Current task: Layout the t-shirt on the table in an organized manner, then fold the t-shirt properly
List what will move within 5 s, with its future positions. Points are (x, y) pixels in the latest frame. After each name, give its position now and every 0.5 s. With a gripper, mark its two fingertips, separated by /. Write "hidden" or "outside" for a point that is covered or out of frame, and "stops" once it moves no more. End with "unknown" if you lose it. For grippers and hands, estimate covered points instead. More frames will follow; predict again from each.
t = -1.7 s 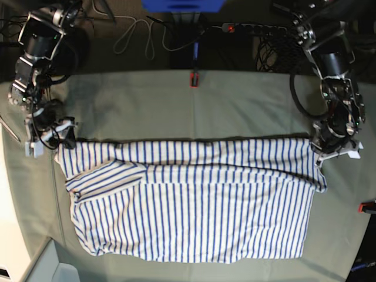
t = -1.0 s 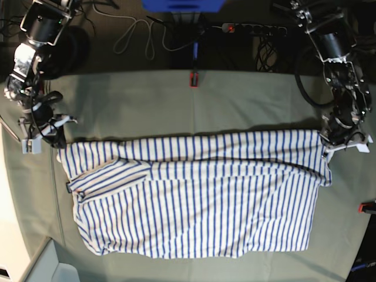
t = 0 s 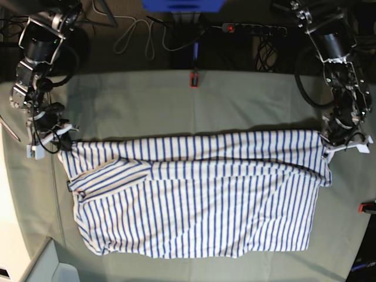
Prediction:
blue and white striped t-shirt: (195, 193) (195, 205) (194, 216) (194, 192) (196, 175) (198, 164) (201, 152) stops
robot's left gripper: (329, 143)/(328, 145) (328, 158)/(328, 159) (336, 199)/(335, 201) (338, 147)/(337, 148) (343, 117)/(342, 118) (340, 98)/(339, 99) (344, 94)/(339, 103) (363, 116)/(355, 131) (359, 182)/(351, 198) (346, 185)/(334, 197) (348, 179)/(337, 191)
robot's right gripper: (69, 147)/(68, 147) (53, 167)/(52, 167) (45, 198)/(43, 198) (57, 149)/(55, 149) (60, 106)/(59, 106) (63, 93)/(61, 93) (68, 92)/(55, 93) (50, 110)/(37, 109) (65, 178)/(51, 178) (92, 206)/(80, 205) (81, 195)/(70, 192)

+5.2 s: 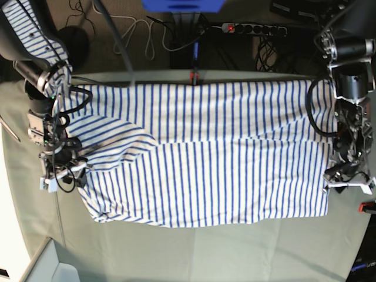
blue and white striped t-shirt: (201, 152) (201, 152) (201, 152) (201, 152) (201, 152) (200, 148) (199, 143) (198, 137) (199, 134) stops
robot's left gripper: (347, 177)/(336, 189) (343, 163)/(333, 174) (336, 175)/(323, 184) (327, 169)/(313, 176) (317, 177)/(302, 182) (310, 180)/(308, 180) (318, 186)/(316, 186) (323, 152)/(322, 153) (327, 139)/(324, 140) (357, 144)/(344, 153) (350, 165)/(339, 176)
robot's right gripper: (83, 185)/(72, 182) (94, 183)/(82, 182) (94, 183)/(83, 182) (93, 181)/(83, 180) (96, 182)/(86, 181) (92, 181)/(90, 181) (88, 177)/(86, 178) (77, 137)/(75, 137) (83, 132)/(77, 133) (70, 147)/(53, 148) (87, 156)/(70, 159)

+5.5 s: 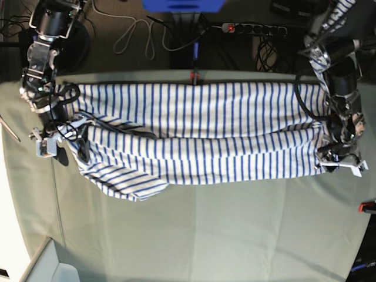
blue and white striped t-shirt: (196, 134) (196, 134) (196, 134) (196, 134) (196, 134) (200, 144) (203, 155) (203, 152) (200, 143) (196, 135) (196, 135)
robot's left gripper: (338, 157)/(327, 167) (335, 160)/(331, 163) (333, 160)/(332, 161) (333, 160)/(332, 161) (333, 160)/(332, 161) (336, 167)/(335, 168) (352, 211)/(350, 212) (347, 210)/(346, 211) (339, 183)/(338, 184) (343, 165)/(342, 165) (341, 166)/(340, 166)
robot's right gripper: (88, 160)/(70, 162) (96, 187)/(78, 191) (119, 188)/(102, 193) (121, 185)/(104, 189) (107, 191)/(101, 192) (99, 213)/(98, 213) (89, 243)/(88, 243) (72, 212)/(71, 212) (68, 180)/(66, 180) (63, 165)/(62, 165) (92, 181)/(75, 184)

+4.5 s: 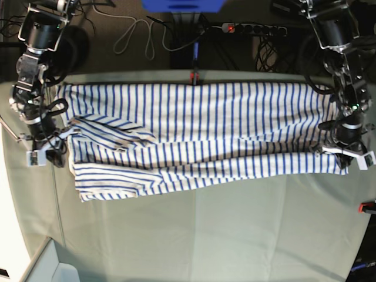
blue and white striped t-shirt: (196, 135) (196, 135) (196, 135) (196, 135) (196, 134) (197, 132) (197, 129) (195, 128) stops
robot's left gripper: (343, 165)/(342, 165) (341, 166)/(340, 166) (342, 165)/(340, 166) (341, 165)/(340, 166) (345, 170)/(344, 171) (343, 153)/(342, 154) (353, 152)/(351, 152) (345, 134)/(344, 134) (335, 118)/(334, 118) (337, 116)/(331, 119) (337, 116)/(332, 119)
robot's right gripper: (63, 165)/(62, 165) (92, 181)/(75, 184) (91, 175)/(74, 178) (86, 175)/(83, 176) (69, 177)/(68, 177) (73, 154)/(72, 154) (68, 149)/(67, 149) (63, 131)/(62, 131) (65, 128)/(64, 128) (70, 118)/(69, 118) (67, 106)/(65, 107)

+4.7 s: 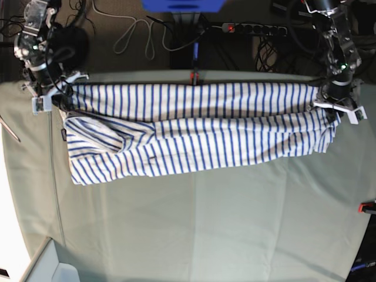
robot's right gripper: (70, 110)/(69, 110) (67, 112)/(65, 112) (85, 116)/(67, 117) (82, 122)/(81, 122) (72, 114)/(70, 114) (76, 103)/(75, 104) (69, 90)/(68, 90) (82, 88)/(80, 88) (87, 83)/(86, 83) (89, 91)/(77, 92) (82, 116)/(70, 116)

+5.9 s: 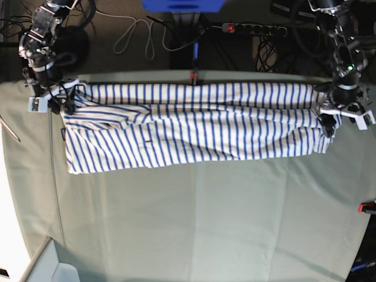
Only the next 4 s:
blue and white striped t-shirt: (191, 124) (191, 124) (191, 124) (192, 124) (195, 123) (194, 123) (194, 123) (193, 123) (182, 124)
robot's left gripper: (351, 121)/(329, 133) (345, 139)/(326, 154) (328, 146)/(316, 152) (325, 148)/(322, 150) (346, 150)/(345, 151) (350, 152)/(345, 157) (358, 132)/(336, 149) (341, 114)/(323, 128) (332, 140)/(330, 141)

